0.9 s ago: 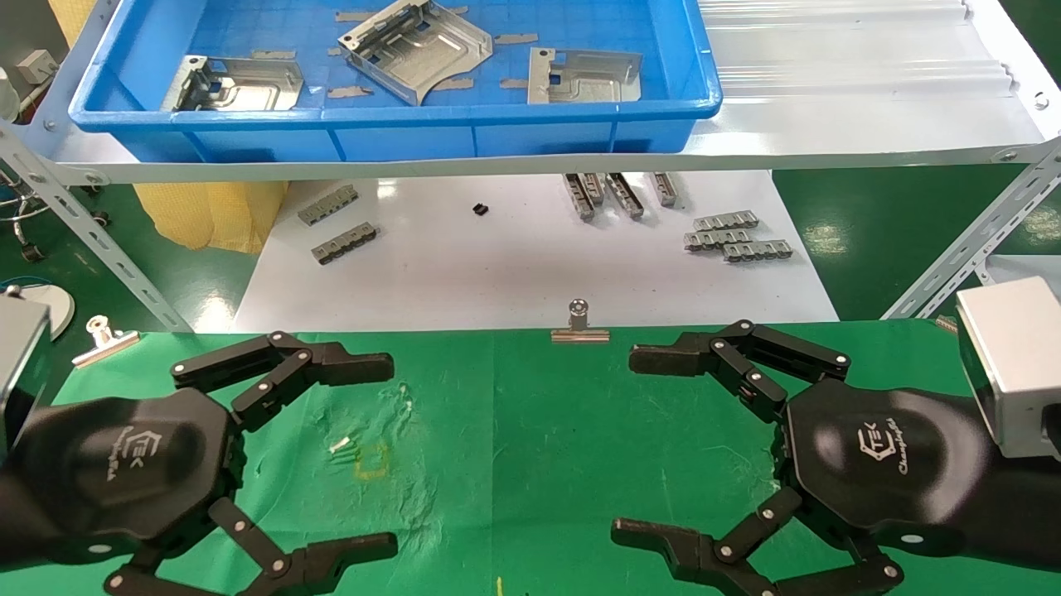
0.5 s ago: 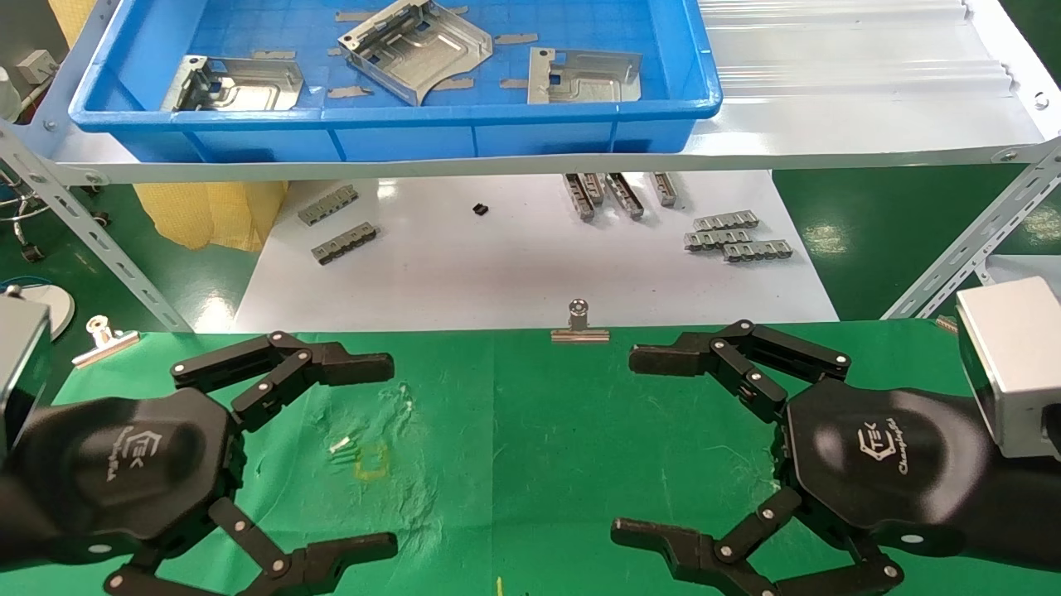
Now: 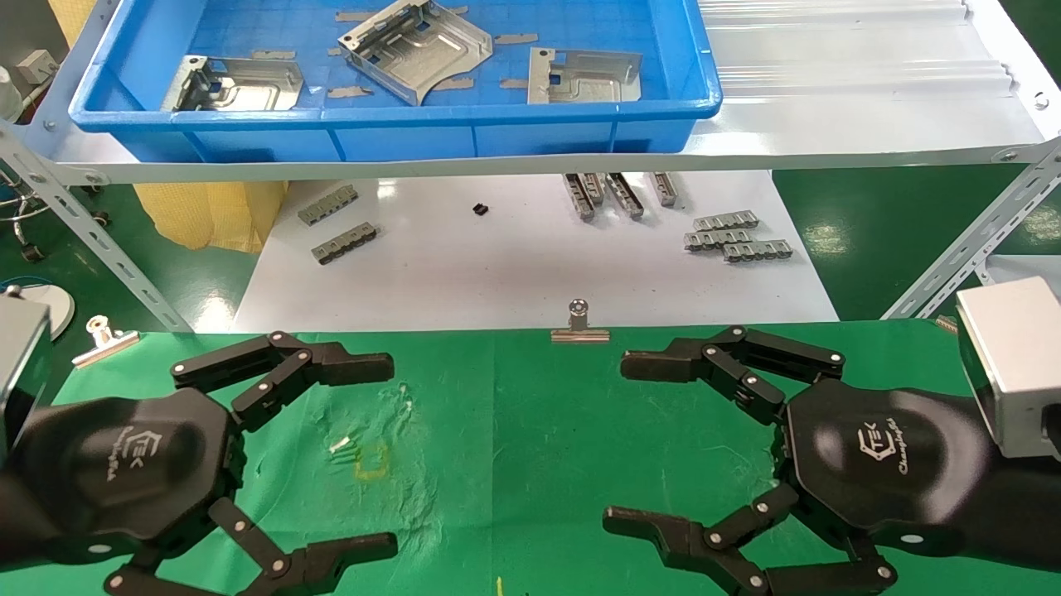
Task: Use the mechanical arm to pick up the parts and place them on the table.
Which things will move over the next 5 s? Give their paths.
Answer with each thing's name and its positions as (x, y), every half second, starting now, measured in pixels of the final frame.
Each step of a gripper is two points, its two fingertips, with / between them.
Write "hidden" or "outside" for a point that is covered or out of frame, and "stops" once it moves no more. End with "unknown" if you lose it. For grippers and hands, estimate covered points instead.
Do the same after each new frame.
stamped silver metal bracket: (416, 50) (416, 50) (416, 50) (416, 50) (416, 50) (416, 50) (416, 50) (416, 50) (418, 50) (429, 24) (443, 44)
left black gripper: (393, 366)/(396, 543) (393, 366)/(396, 543) (393, 366)/(396, 543) (396, 370)/(399, 551) (426, 159)/(430, 269) (435, 0)/(437, 25) (423, 3)/(424, 28) (421, 9)/(422, 38) (421, 15)/(419, 30) (414, 0)/(413, 8) outside
right black gripper: (622, 364)/(603, 520) (602, 389)/(589, 482) (594, 419)/(589, 445) (592, 424)/(590, 438) (592, 425)/(590, 437) (592, 423)/(589, 441) (599, 399)/(589, 470) (614, 374)/(598, 506) (628, 359)/(610, 530) stops

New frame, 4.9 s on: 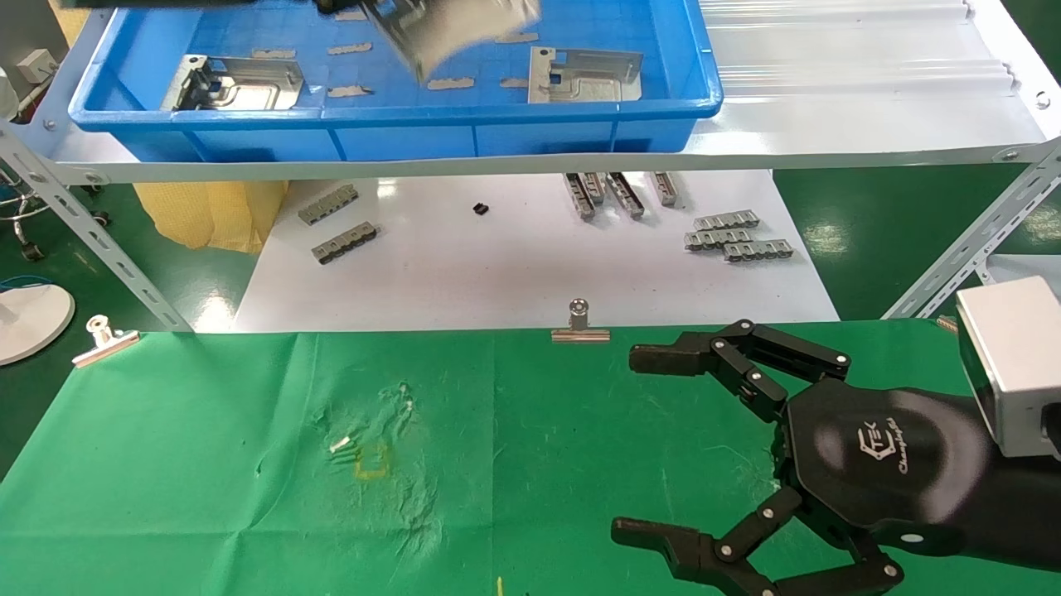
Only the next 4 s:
stamped silver metal bracket: (449, 10) (419, 179) (364, 395) (345, 485) (361, 465) stops
left black gripper: outside (459, 116)/(459, 129) (404, 336)/(401, 353) (379, 430)/(374, 449) (388, 399)/(385, 429) (366, 346)/(371, 407) (370, 341)/(377, 430) (385, 335)/(397, 441) (399, 333)/(412, 452)

